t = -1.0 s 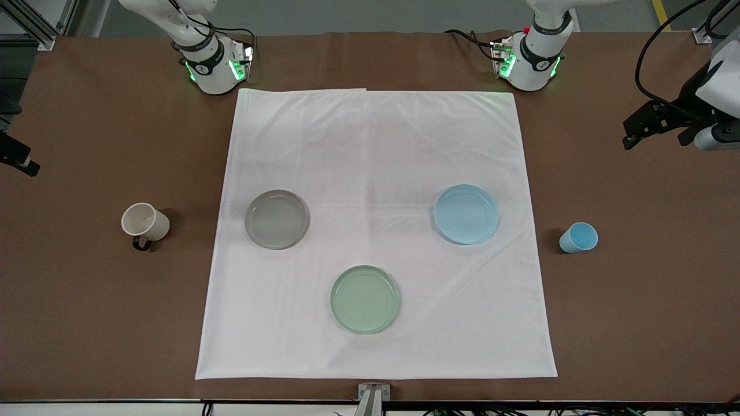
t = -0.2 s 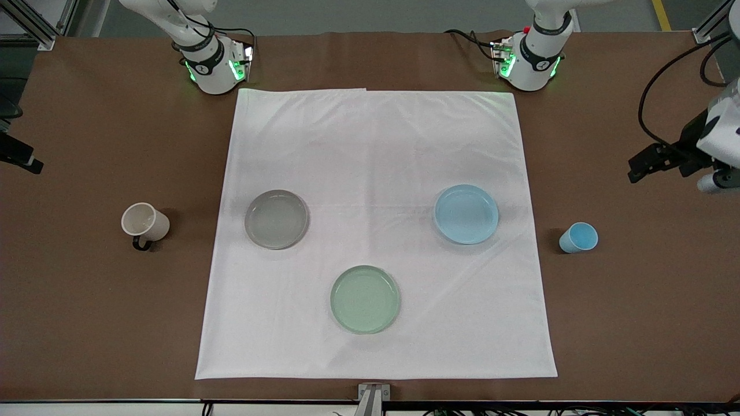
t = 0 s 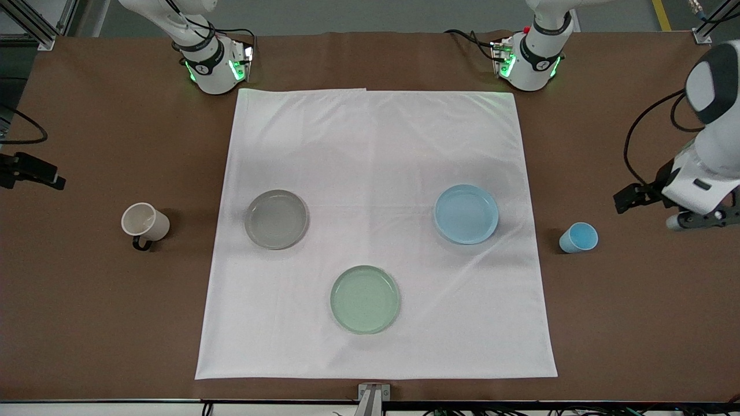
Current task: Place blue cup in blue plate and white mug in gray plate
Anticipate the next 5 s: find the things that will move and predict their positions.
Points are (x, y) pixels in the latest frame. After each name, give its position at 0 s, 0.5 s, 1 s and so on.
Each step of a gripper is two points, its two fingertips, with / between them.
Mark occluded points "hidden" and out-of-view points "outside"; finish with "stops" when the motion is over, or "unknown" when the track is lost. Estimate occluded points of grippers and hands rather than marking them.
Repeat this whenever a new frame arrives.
blue cup: (578, 238) (578, 238) (577, 238) (575, 238) (541, 230) (485, 215) (466, 216) stops
white mug with black handle: (145, 223) (145, 223) (145, 223) (145, 223) (145, 223) (145, 223) (144, 220) (148, 211) (230, 195) (269, 204) (270, 206)
robot's left gripper: (619, 210)/(662, 204) (590, 235)/(626, 232) (579, 234)/(609, 233) (580, 237)/(589, 236) (557, 234)/(558, 234) (489, 214)/(490, 214) (472, 216)/(475, 215) (498, 238)/(523, 228) (588, 243)/(632, 233) (625, 197)/(680, 190) (641, 161)/(694, 157)
robot's right gripper: (16, 185)/(62, 185) (72, 232)/(111, 234) (104, 246)/(137, 246) (120, 245)/(149, 245) (129, 245)/(146, 245) (132, 245)/(143, 245) (135, 245)/(141, 245) (142, 237)/(148, 236) (227, 222)/(234, 222) (262, 228)/(269, 228) (263, 229)/(269, 229)

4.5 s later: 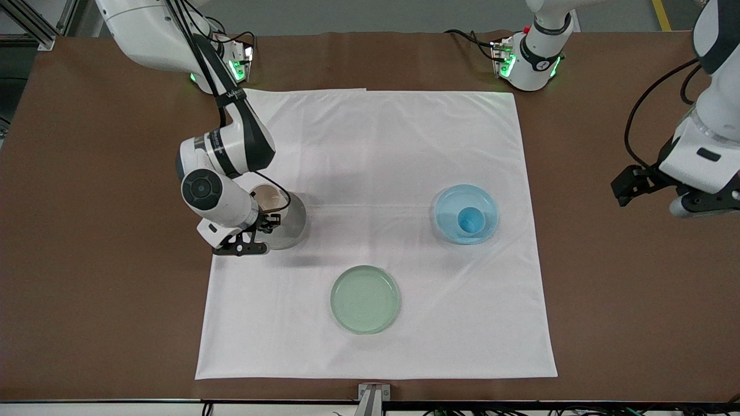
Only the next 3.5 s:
robot's left gripper: (622, 201)/(677, 194) (640, 163)/(693, 159) (652, 144)/(706, 140) (646, 143)/(699, 140) (644, 147)/(696, 145) (654, 148)/(707, 146) stops
robot's right gripper: (262, 227)/(269, 227) (263, 229)/(269, 229) (265, 234)/(271, 234) (241, 223)/(266, 223) (128, 180)/(165, 181) (82, 179)/(118, 178) (39, 179)/(84, 177) (11, 177)/(61, 175)

